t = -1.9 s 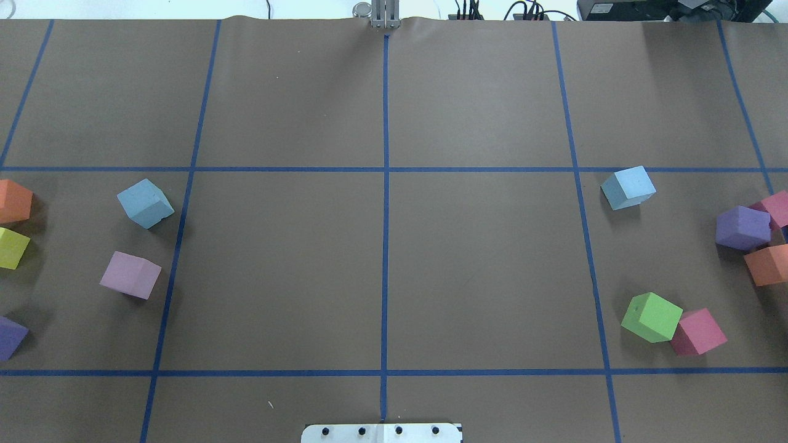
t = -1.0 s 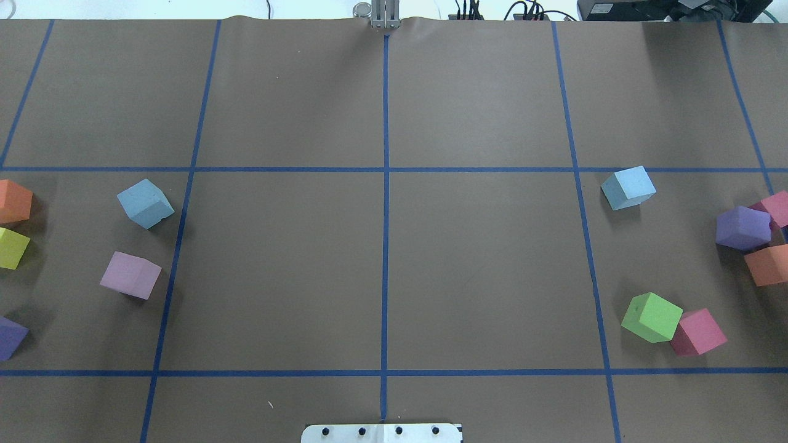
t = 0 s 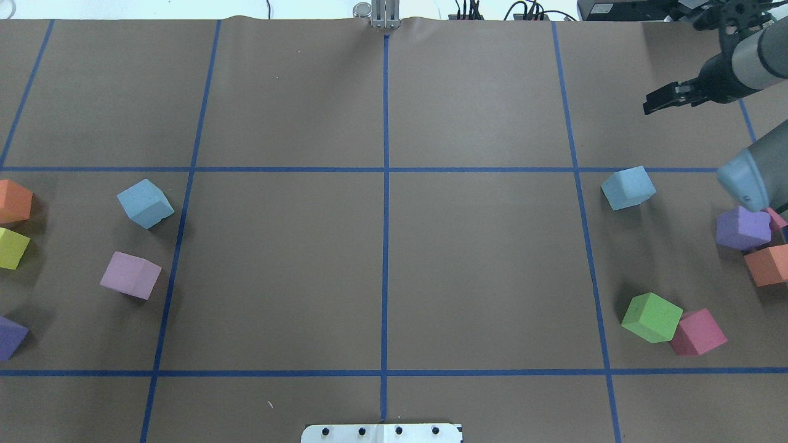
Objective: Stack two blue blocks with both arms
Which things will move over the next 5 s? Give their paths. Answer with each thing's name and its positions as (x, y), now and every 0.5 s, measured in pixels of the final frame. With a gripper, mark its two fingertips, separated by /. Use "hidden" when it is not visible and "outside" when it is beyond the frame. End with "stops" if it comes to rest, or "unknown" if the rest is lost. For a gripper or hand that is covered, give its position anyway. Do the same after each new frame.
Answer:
light blue block: (628, 188) (628, 188) (628, 188) (623, 186) (597, 184) (491, 187) (393, 217) (372, 232) (376, 233) (382, 232) (384, 231)
robot's right gripper: (647, 110)/(689, 102) (609, 150)/(651, 143) (610, 180)/(651, 170) (615, 198)/(652, 187) (595, 187)/(620, 179) (488, 178)/(515, 172) (374, 220)/(403, 220) (353, 245)/(382, 245) (363, 237)/(391, 237) (368, 238)/(399, 238) (357, 208)/(405, 208)

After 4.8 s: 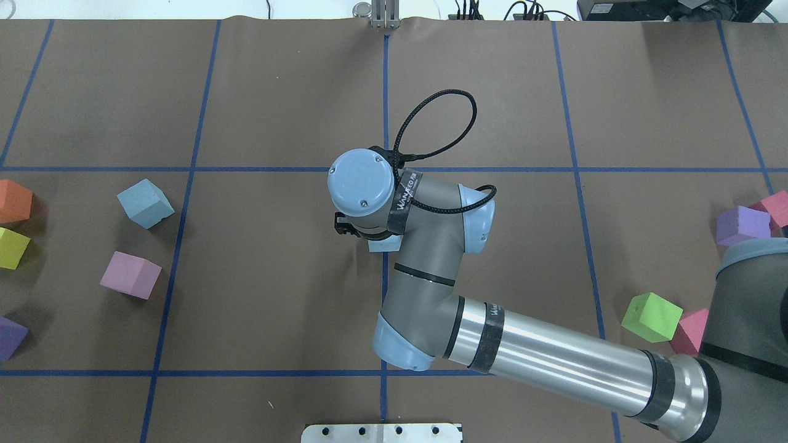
robot's left gripper: outside outside outside outside outside outside/(15, 113) (37, 170)/(85, 155) (100, 193)/(146, 178) (114, 202)/(159, 187) (117, 210)/(162, 195) (135, 218)/(174, 206)
robot's right gripper: (361, 233)/(402, 233) (376, 163)/(427, 163) (465, 82)/(519, 77) (606, 59)/(655, 46) (764, 91)/outside outside outside outside stops

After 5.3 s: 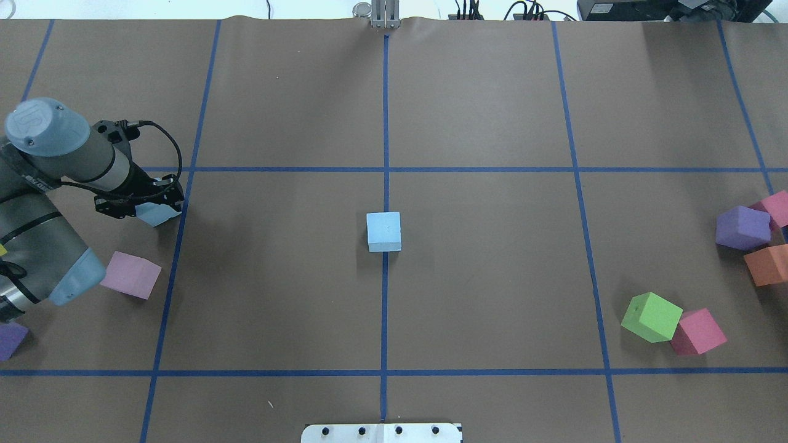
light blue block: (154, 203) (197, 178) (258, 176) (328, 188) (372, 200) (377, 209) (379, 213) (381, 219) (383, 224) stops
robot's left gripper: (149, 216)/(178, 208) (199, 186)/(228, 178) (275, 174)/(306, 168) (332, 197)/(363, 195) (359, 206)/(390, 206) (364, 219)/(395, 220) (364, 222)/(395, 223) (367, 228)/(399, 230) (370, 235)/(401, 236) stops

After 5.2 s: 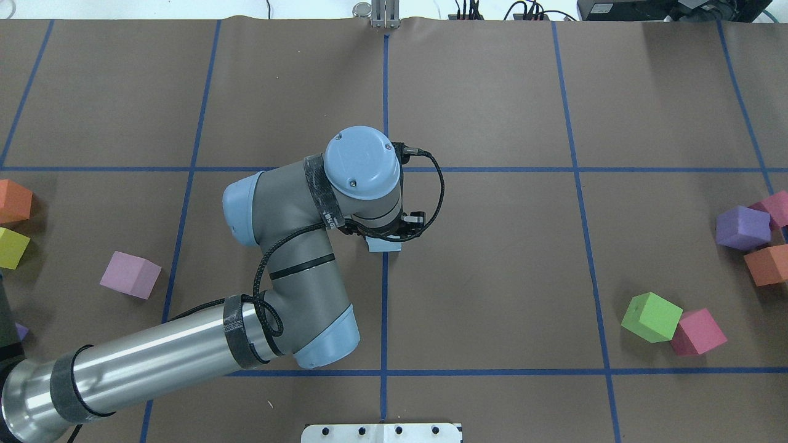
robot's left gripper: (369, 235)/(401, 237) (361, 232)/(408, 235) (356, 216)/(407, 218) (298, 175)/(353, 180) (138, 120)/(192, 133) outside outside outside stops

